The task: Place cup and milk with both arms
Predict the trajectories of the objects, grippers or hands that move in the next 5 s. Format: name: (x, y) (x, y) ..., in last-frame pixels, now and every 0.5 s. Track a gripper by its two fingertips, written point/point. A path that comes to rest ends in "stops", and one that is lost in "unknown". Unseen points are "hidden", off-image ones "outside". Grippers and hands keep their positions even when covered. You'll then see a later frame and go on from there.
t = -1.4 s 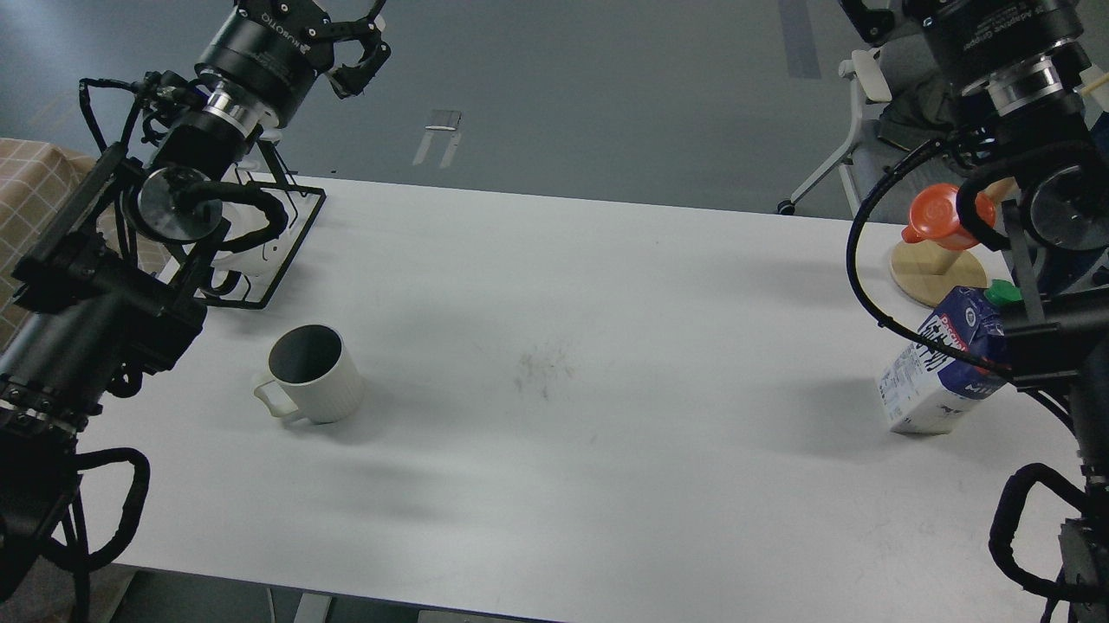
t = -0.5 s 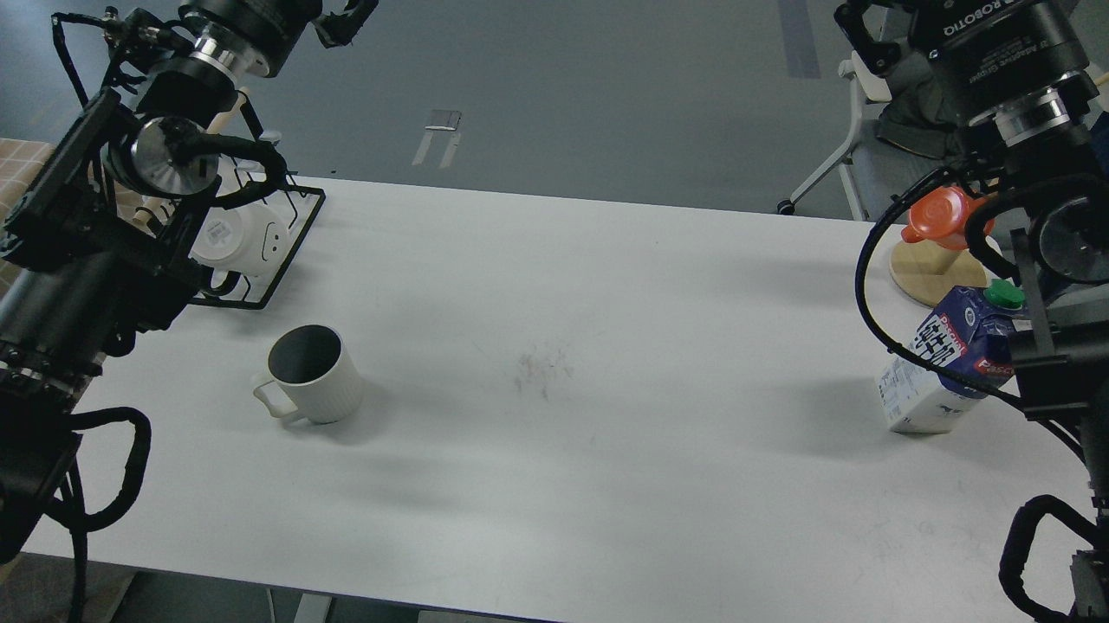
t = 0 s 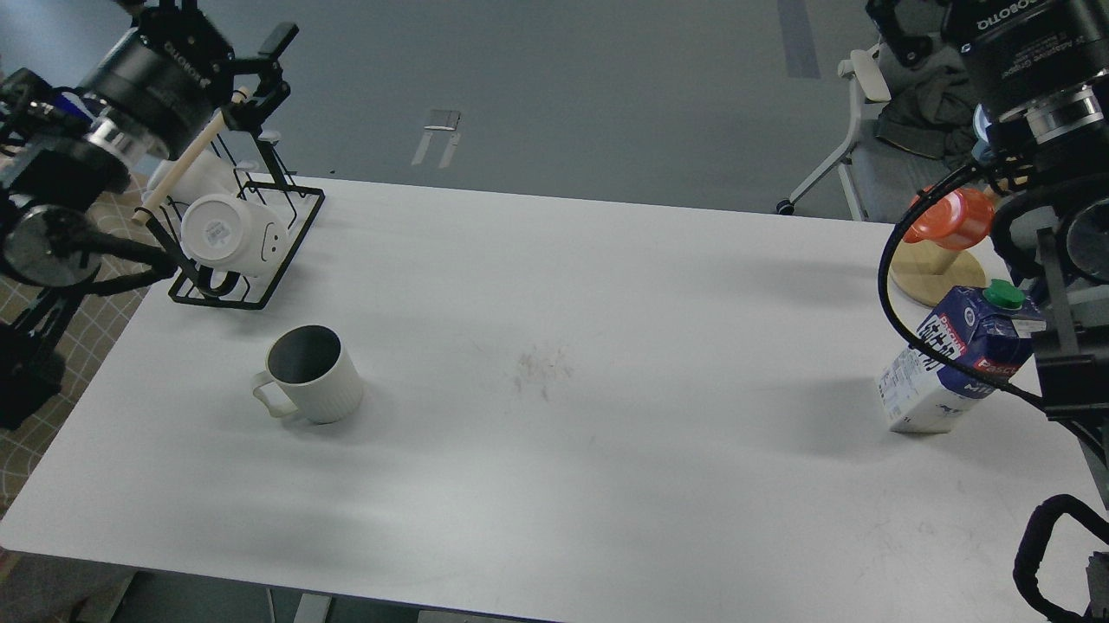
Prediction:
white mug with dark interior: (312, 374) (312, 374) (312, 374) (314, 374) (320, 375) (371, 333) (505, 340) (556, 378) (571, 394) stops
left gripper: (291, 26)/(194, 0) (303, 160)/(236, 126) (316, 294)/(277, 252) (336, 372)/(313, 335) (349, 377)/(325, 361) (391, 335)/(367, 329) (524, 347)/(502, 335) (575, 387)/(553, 371) (612, 315)/(574, 291) (535, 147)/(486, 131) (367, 0)/(315, 0)
right gripper: outside outside outside (963, 4)/(1048, 0) (979, 6)/(1066, 0) (987, 8)/(1077, 0) (1019, 20)/(1101, 30) (1030, 34)/(1106, 57) (1052, 69)/(1107, 92) (1073, 179)/(1107, 201) (1057, 377)/(1106, 388)

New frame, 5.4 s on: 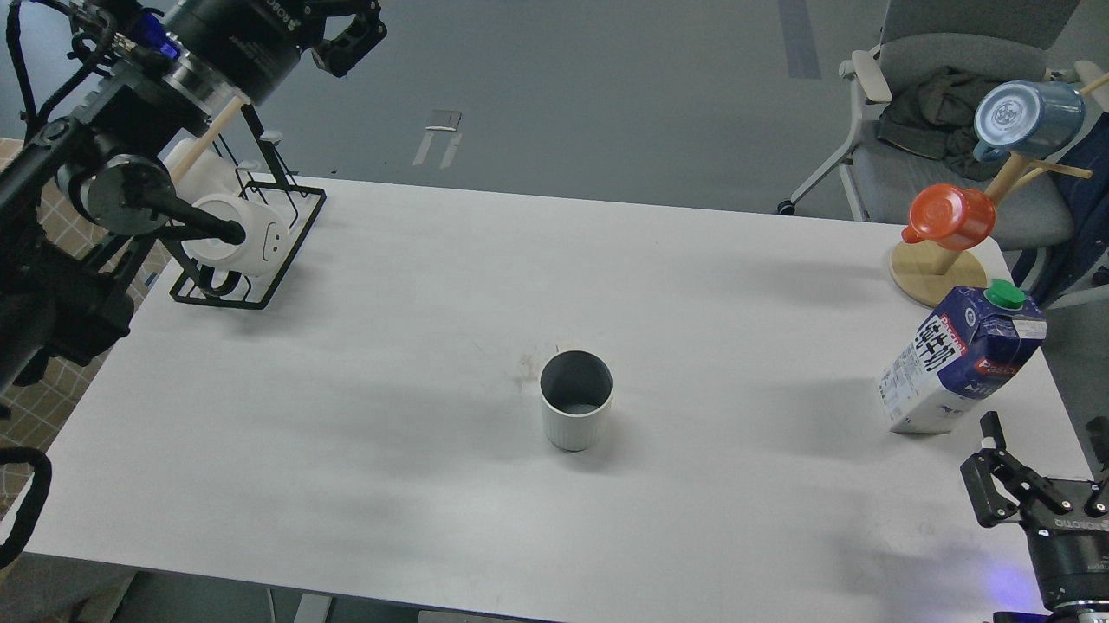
blue and white milk carton: (958, 360) (958, 360) (958, 360) (958, 360) (958, 360) (958, 360) (958, 360) (943, 361) (850, 342) (723, 331) (680, 354)
left gripper: (381, 0)/(329, 0) (409, 0)/(346, 0) (406, 0)/(344, 0) (404, 0)/(342, 0) (401, 0)/(339, 0) (400, 0)/(338, 0) (399, 0)/(337, 0) (400, 0)/(337, 0) (401, 0)/(336, 0) (396, 0)/(327, 0) (391, 1)/(318, 0)
right gripper: (989, 415)/(1099, 421) (908, 403)/(1005, 405) (936, 385)/(1036, 388) (943, 355)/(1044, 359) (939, 351)/(1037, 355) (937, 346)/(1034, 354) (953, 333)/(1036, 349) (952, 332)/(1018, 355) (859, 323)/(920, 339) (727, 318)/(786, 321) (682, 347)/(737, 340)

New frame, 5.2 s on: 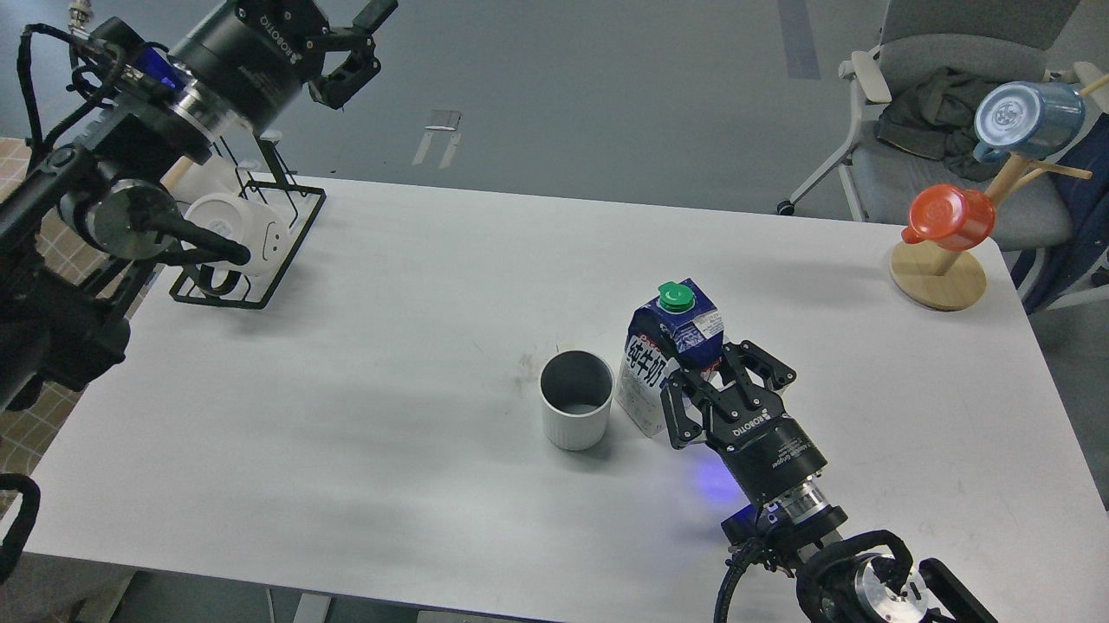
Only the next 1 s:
right gripper: (671, 355)/(724, 344) (653, 377)/(729, 339) (738, 413)/(816, 386)

